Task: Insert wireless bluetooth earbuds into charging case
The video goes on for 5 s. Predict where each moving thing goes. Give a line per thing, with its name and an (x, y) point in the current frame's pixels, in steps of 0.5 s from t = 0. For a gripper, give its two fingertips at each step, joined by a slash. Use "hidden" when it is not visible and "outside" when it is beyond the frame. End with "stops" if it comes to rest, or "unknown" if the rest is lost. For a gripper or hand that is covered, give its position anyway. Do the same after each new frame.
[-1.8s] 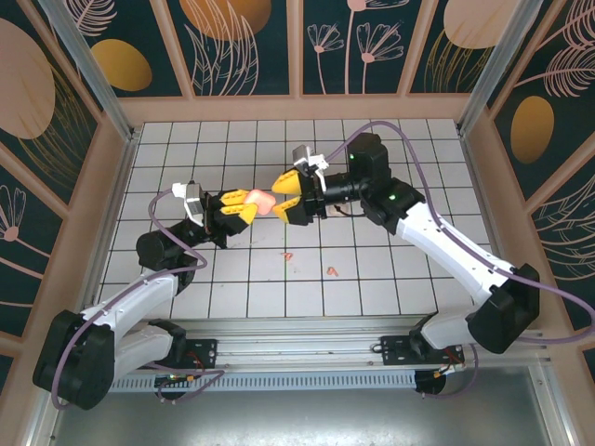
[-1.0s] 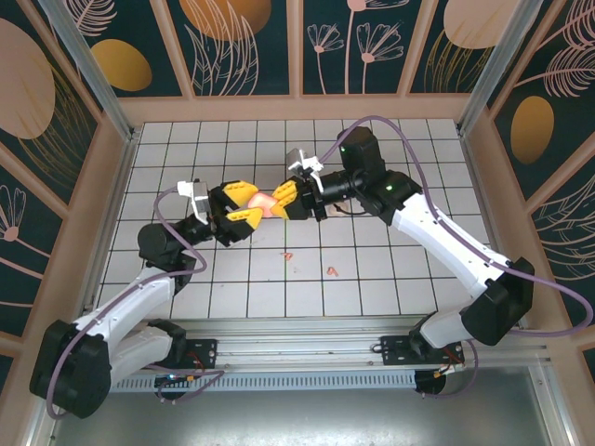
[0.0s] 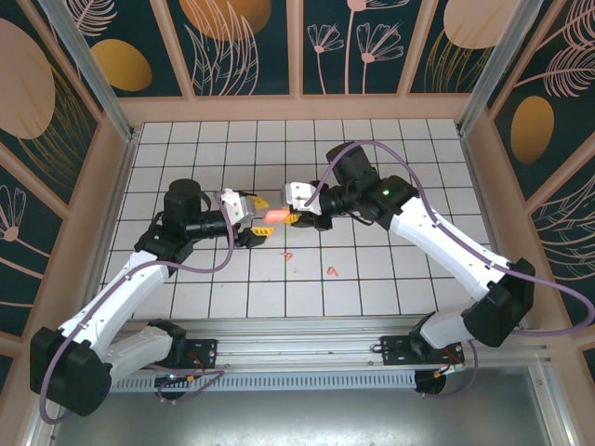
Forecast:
robot's left gripper: (269, 206)/(274, 227) (271, 215)/(273, 222) (271, 214)/(273, 221) (271, 215)/(273, 221) (275, 218)/(277, 222) (275, 223)/(277, 227) stops
robot's right gripper: (284, 218)/(283, 212) (282, 221)/(281, 215) (282, 220)/(281, 206) (286, 207)/(286, 193) (291, 206)/(293, 188) (310, 212)/(317, 203) (318, 264)/(329, 258) (322, 277)/(333, 268) stops

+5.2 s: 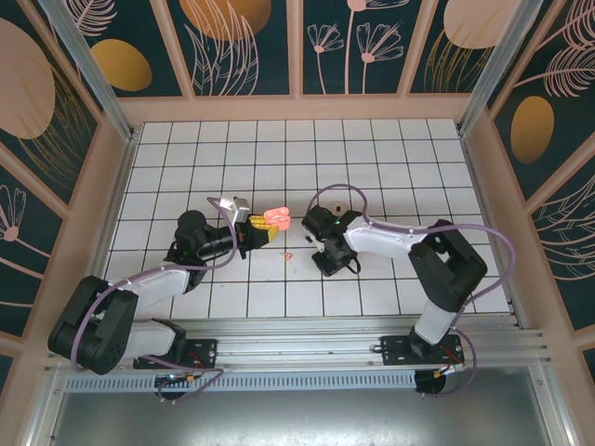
pink charging case: (277, 219) (279, 215) (278, 212) (277, 210) (277, 210) (277, 210) (278, 209) (278, 208) (277, 208) (277, 207) (266, 207)
robot's left gripper: (275, 223)/(277, 226) (277, 218)/(279, 221) (277, 215)/(279, 219) (277, 214)/(278, 218) (276, 213)/(278, 217) (276, 214)/(278, 218) (276, 214)/(278, 217) (276, 212)/(278, 216) (276, 211)/(278, 215) (276, 212)/(278, 215) (272, 210)/(274, 213)
robot's right gripper: (326, 269)/(331, 266) (314, 212)/(319, 210) (296, 200)/(301, 198) (287, 202)/(292, 199) (281, 205)/(286, 202) (283, 206)/(288, 203) (281, 207)/(289, 204) (275, 210)/(290, 203) (287, 193)/(300, 189) (285, 207)/(298, 204) (290, 205)/(303, 202)

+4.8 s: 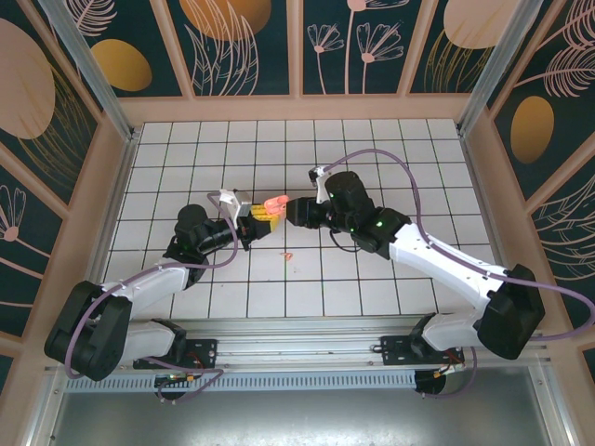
pink charging case: (276, 207) (250, 207) (239, 208) stops
pink earbud: (281, 209) (256, 208) (245, 208) stops
pink earbud: (287, 256) (287, 256) (287, 256) (287, 256) (287, 256) hidden hidden hidden (311, 274) stops
robot's left gripper: (275, 211)/(277, 214) (250, 212)/(253, 214) (239, 214)/(242, 214) stops
robot's right gripper: (286, 208)/(299, 205) (288, 215)/(301, 215) (286, 251)/(298, 251) (284, 256)/(293, 256) (283, 256)/(290, 255) (289, 255)/(294, 254) (309, 262)/(312, 257) (309, 275)/(311, 269) (303, 261)/(309, 253) (311, 267)/(323, 268) (305, 265)/(317, 267)

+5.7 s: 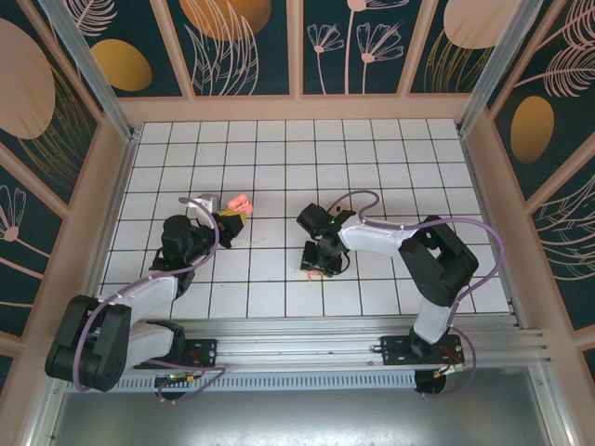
pink charging case: (240, 205) (240, 205) (244, 206) (270, 205) (272, 206) (271, 203) (270, 201) (270, 200) (271, 201) stops
pink earbud: (246, 205) (246, 205) (251, 206) (275, 206) hidden hidden hidden hidden hidden hidden hidden
pink earbud: (311, 274) (313, 275) (310, 256) hidden hidden hidden hidden hidden hidden hidden (269, 210)
robot's left gripper: (239, 210)/(242, 211) (239, 211)/(242, 212) (245, 211)/(248, 213) (268, 210)/(271, 213) (272, 210)/(274, 213) (270, 207)/(273, 210) (269, 205)/(272, 208) (269, 204)/(271, 207) (269, 205)/(272, 208) (270, 205)/(272, 209) (273, 211)/(275, 215)
robot's right gripper: (306, 271)/(317, 273) (309, 272)/(315, 273) (306, 252)/(312, 254) (287, 202)/(293, 201) (272, 200)/(278, 197) (265, 202)/(271, 199) (265, 198)/(270, 195) (263, 200)/(269, 198) (262, 206)/(272, 200) (266, 203)/(282, 192) (276, 191)/(289, 182)

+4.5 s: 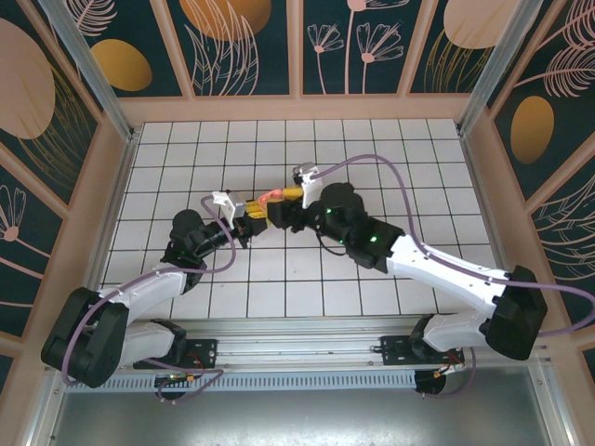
pink charging case: (271, 202) (273, 204) (273, 208) (278, 202) (290, 200) (300, 205) (305, 211) stops
robot's left gripper: (270, 205)/(272, 209) (273, 211)/(275, 215) (273, 210)/(275, 214) (273, 206)/(275, 210) (287, 201)/(290, 201) (295, 210)/(298, 209) (301, 212)/(306, 209) (295, 212)/(306, 208) (214, 180)/(242, 173) (159, 218)/(192, 207) (159, 209)/(192, 200)
robot's right gripper: (266, 202)/(282, 192) (276, 191)/(288, 183) (269, 198)/(278, 192) (285, 198)/(293, 192) (337, 199)/(350, 205) (340, 203)/(352, 210) (340, 204)/(353, 211) (343, 204)/(357, 211) (362, 205)/(392, 213) (399, 213)/(432, 218) (406, 213)/(438, 216)

